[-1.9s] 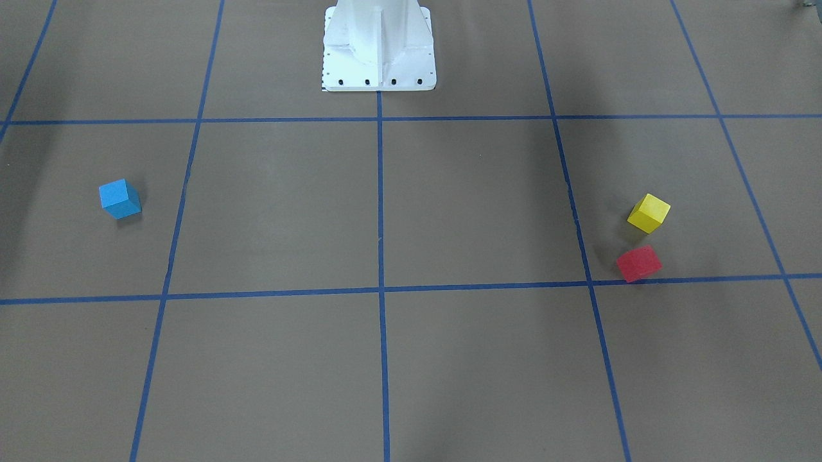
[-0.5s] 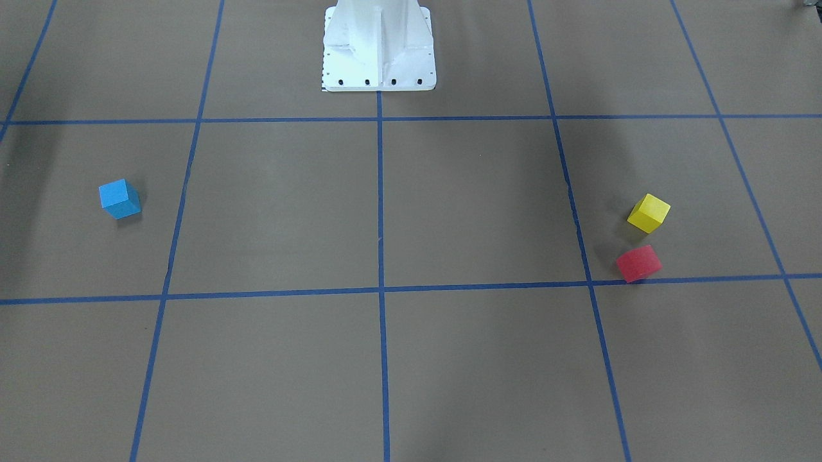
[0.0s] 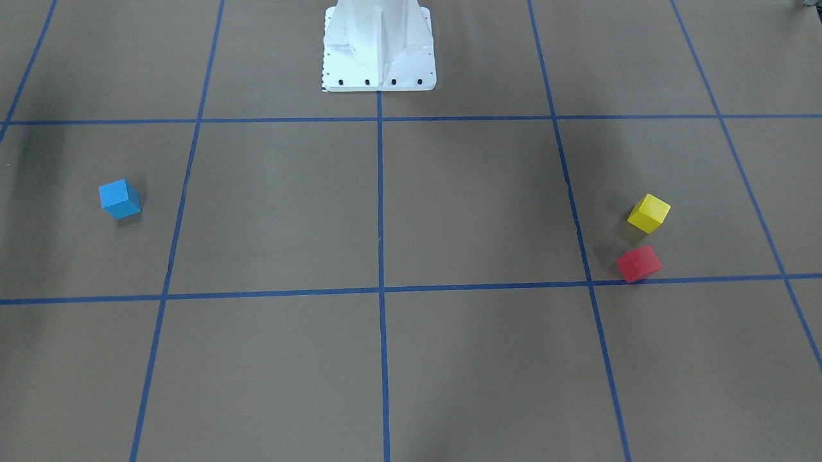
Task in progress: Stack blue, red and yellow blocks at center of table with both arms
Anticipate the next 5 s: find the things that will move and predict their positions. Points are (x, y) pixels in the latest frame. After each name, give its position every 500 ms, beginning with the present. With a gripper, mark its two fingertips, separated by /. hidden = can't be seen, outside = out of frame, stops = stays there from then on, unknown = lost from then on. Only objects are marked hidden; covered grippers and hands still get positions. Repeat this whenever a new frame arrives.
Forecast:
blue block: (119, 199) (119, 199) (119, 199) (119, 199) (119, 199) (123, 200) (174, 217) (224, 234) (305, 244) (356, 246) hidden
robot's right gripper: outside (55, 202)/(4, 226) (120, 198)/(72, 216) (132, 188)/(87, 204) (141, 185)/(98, 200) (139, 193)/(107, 204) (161, 207)/(137, 217) (225, 229)/(198, 237) (329, 247)/(302, 251) (386, 236)/(360, 237) (391, 234)/(365, 234)

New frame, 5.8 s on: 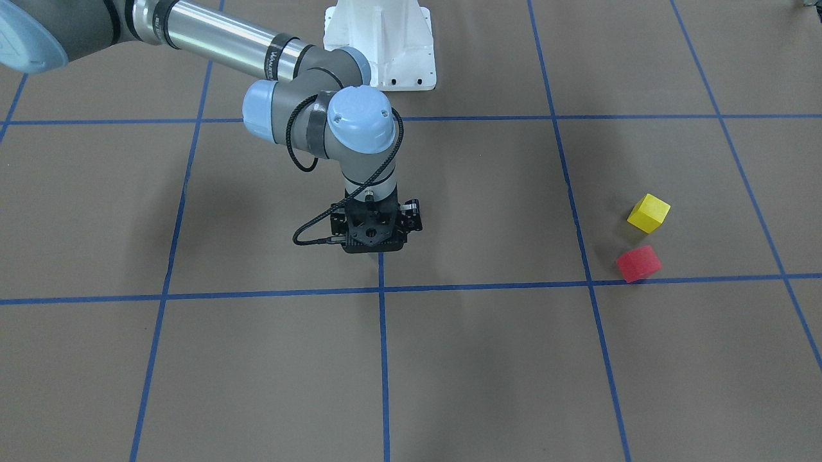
red block: (638, 263) (638, 263) (638, 263) (638, 263) (638, 263) (636, 264) (633, 264) (603, 263) (569, 261) (477, 244) (396, 229)
robot's left gripper: outside outside (790, 199)/(735, 177) (703, 213)/(655, 206) (671, 248)/(627, 252) (666, 265)/(622, 269) (647, 262)/(607, 264) (632, 261)/(606, 260) (578, 257)/(548, 257) (465, 234)/(436, 234) (409, 226)/(381, 227)
robot's right gripper: (402, 242)/(355, 244) (335, 288)/(279, 294) (159, 315)/(93, 331) outside outside outside outside outside outside outside outside

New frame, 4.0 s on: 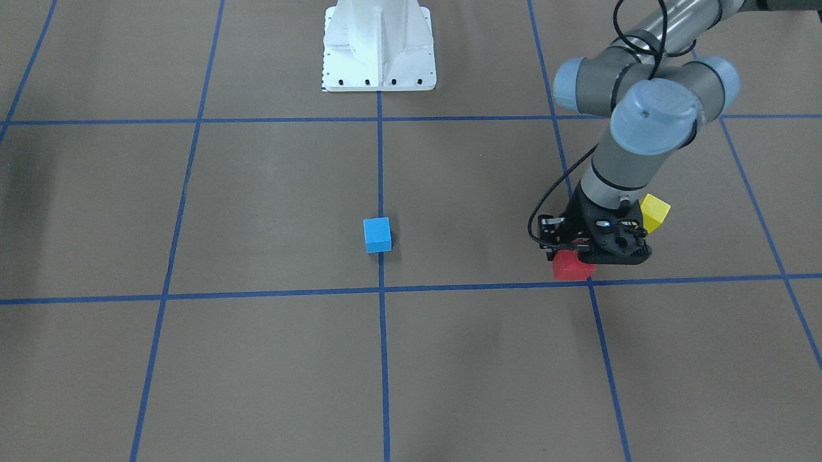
red block: (573, 262) (481, 245) (396, 229) (390, 226) (383, 223) stops
robot's left gripper: (582, 258)/(553, 257) (470, 235)/(441, 234) (410, 226)/(382, 227) (398, 224)/(370, 224) (395, 219)/(368, 220) (394, 218)/(367, 219) (393, 218)/(366, 218) (391, 216)/(365, 217) (392, 217)/(365, 217) (394, 216)/(361, 217) (402, 210)/(355, 208)

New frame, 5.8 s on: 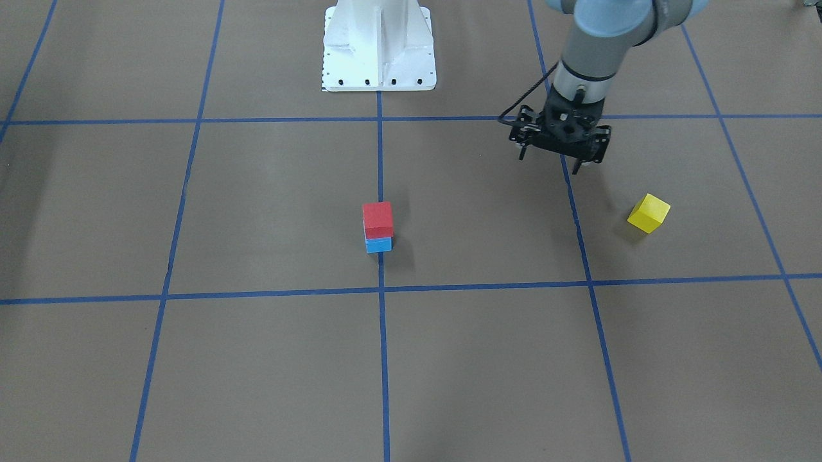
yellow block: (649, 213) (649, 213) (649, 213) (649, 213) (649, 213) (649, 213) (649, 213) (649, 213) (647, 211) (640, 204) (634, 197)
robot's left gripper: (572, 173)/(524, 159) (651, 181)/(606, 163) (656, 205)/(616, 185) (674, 213)/(633, 193) (679, 232)/(637, 211) (678, 236)/(636, 216) (675, 234)/(634, 213) (669, 228)/(629, 209) (671, 224)/(632, 205) (664, 225)/(630, 208) (646, 211)/(622, 200)

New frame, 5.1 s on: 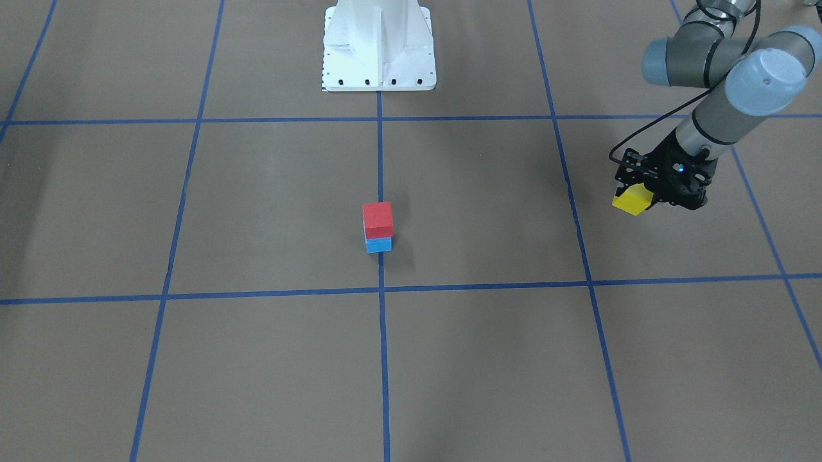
yellow block: (633, 196) (525, 193) (418, 190) (370, 194) (374, 203) (379, 212) (381, 209) (381, 207) stops
robot's left gripper: (643, 208)/(619, 196) (562, 191)/(533, 186) (421, 184)/(391, 186) (377, 204)/(348, 208) (386, 214)/(357, 217) (393, 216)/(364, 220) (394, 213)/(365, 216) (395, 213)/(366, 216) (394, 211)/(365, 214) (393, 208)/(361, 211) (399, 200)/(351, 203)

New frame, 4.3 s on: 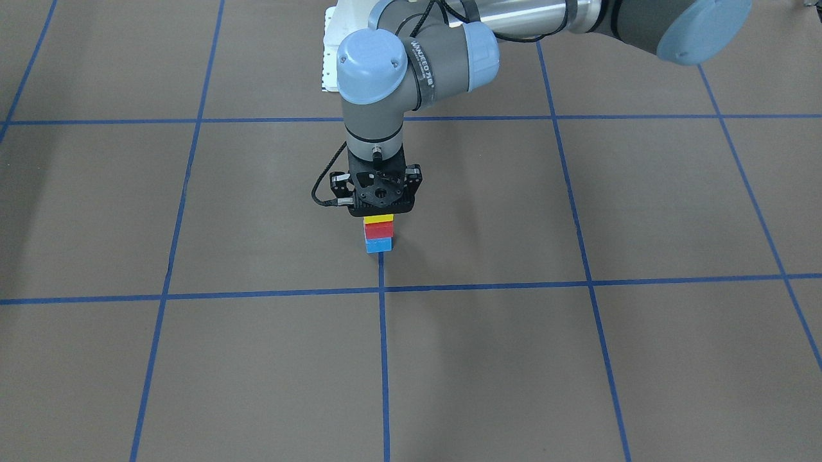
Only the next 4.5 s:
robot's left gripper: (392, 210)/(363, 212) (395, 207)/(359, 210) (417, 183)/(365, 182) (562, 151)/(507, 141) (795, 157)/(733, 140) outside outside outside outside outside

